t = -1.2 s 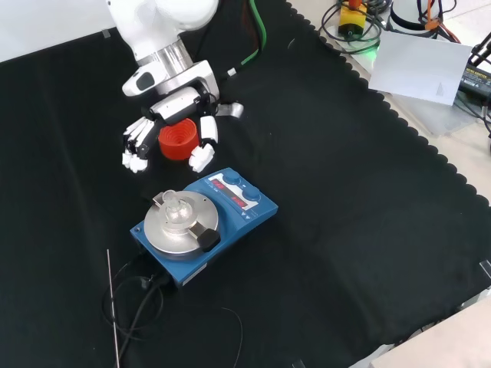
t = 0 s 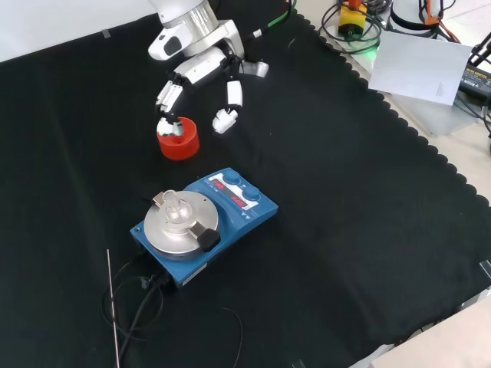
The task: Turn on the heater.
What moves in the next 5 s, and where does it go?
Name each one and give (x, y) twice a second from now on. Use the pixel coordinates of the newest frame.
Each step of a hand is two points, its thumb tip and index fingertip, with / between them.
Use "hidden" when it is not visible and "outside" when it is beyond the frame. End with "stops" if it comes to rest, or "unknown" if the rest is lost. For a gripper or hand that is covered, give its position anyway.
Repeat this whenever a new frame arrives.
white five-fingered robot hand: (218, 129)/(163, 132) (238, 123)/(185, 131) (260, 119)/(212, 136) (265, 121)/(221, 140) (270, 123)/(231, 145) (279, 128)/(241, 156) (288, 134)/(252, 166) (295, 139)/(260, 176) (292, 143)/(257, 180) (286, 146)/(253, 183) (284, 148)/(251, 185)

